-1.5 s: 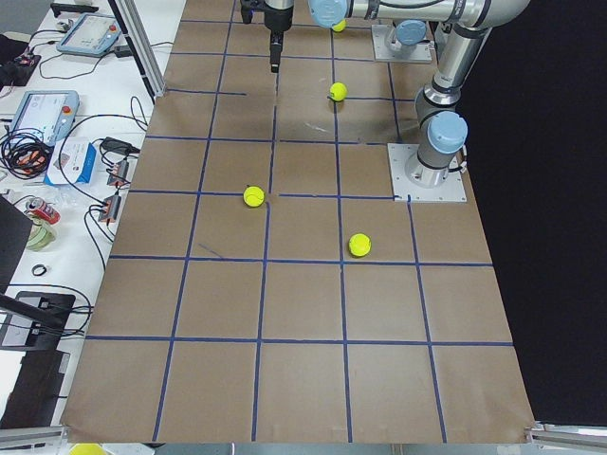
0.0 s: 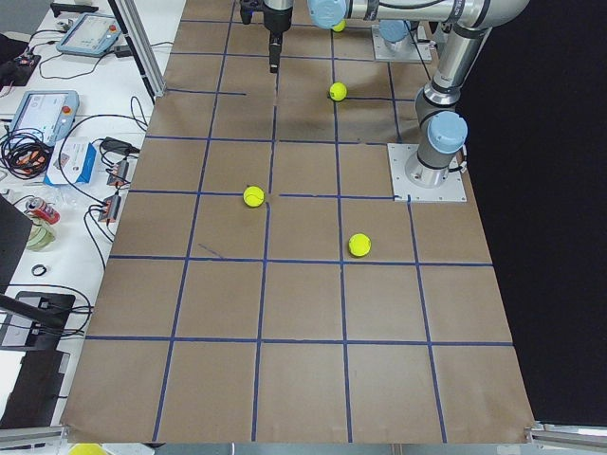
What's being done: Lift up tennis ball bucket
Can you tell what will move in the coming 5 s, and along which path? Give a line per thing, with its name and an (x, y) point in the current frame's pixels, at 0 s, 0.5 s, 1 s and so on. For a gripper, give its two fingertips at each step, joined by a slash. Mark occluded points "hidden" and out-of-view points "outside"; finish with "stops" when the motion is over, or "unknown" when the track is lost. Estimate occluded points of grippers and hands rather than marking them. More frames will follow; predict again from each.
clear tennis ball can: hidden hidden hidden hidden (250, 52) (254, 61) (260, 77) (262, 85) (264, 92) stops
right gripper: (273, 73)/(274, 64) (273, 73)/(274, 64) (273, 73)/(274, 64) (273, 73)/(274, 64) (273, 73)/(274, 64) (273, 73)/(274, 64) (272, 74)/(273, 65) (272, 76)/(273, 67) (272, 78)/(273, 69) (262, 97)/(262, 87) (258, 108)/(259, 99)
left gripper: outside outside outside outside (235, 55)/(254, 61) (239, 65)/(260, 70) (247, 84)/(270, 87) outside outside outside outside

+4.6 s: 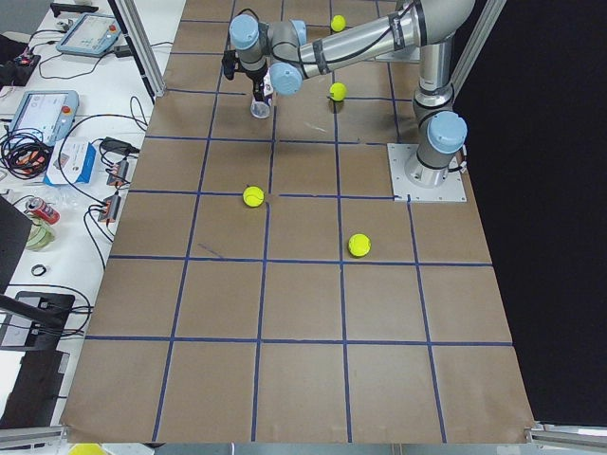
clear tennis ball can: (264, 93) (264, 93) (263, 90) (263, 87) (261, 73) (257, 53) (250, 62) (243, 71) (237, 78) (236, 82) (234, 86)
right gripper: (259, 101)/(260, 92) (257, 110)/(258, 101) (258, 107)/(259, 100) (259, 103)/(260, 97) (259, 89)/(260, 84) (255, 64)/(255, 60) (248, 62)/(249, 58) (242, 60)/(243, 56) (237, 58)/(238, 55) stops

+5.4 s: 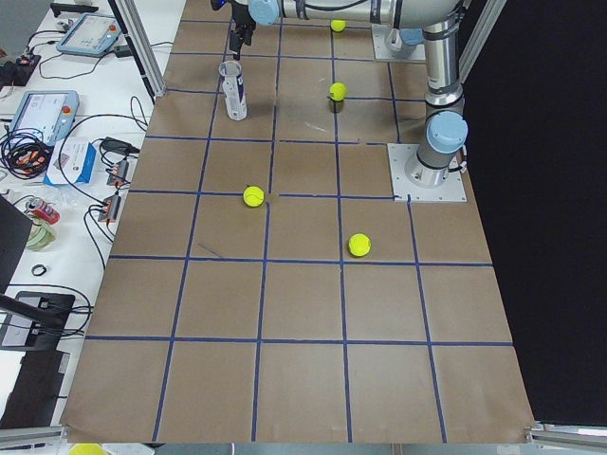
right gripper: (235, 59)/(237, 51) (254, 66)/(256, 57) (272, 72)/(273, 64) (273, 72)/(273, 64) (273, 72)/(274, 64) (273, 72)/(274, 64) (278, 72)/(279, 64) stops

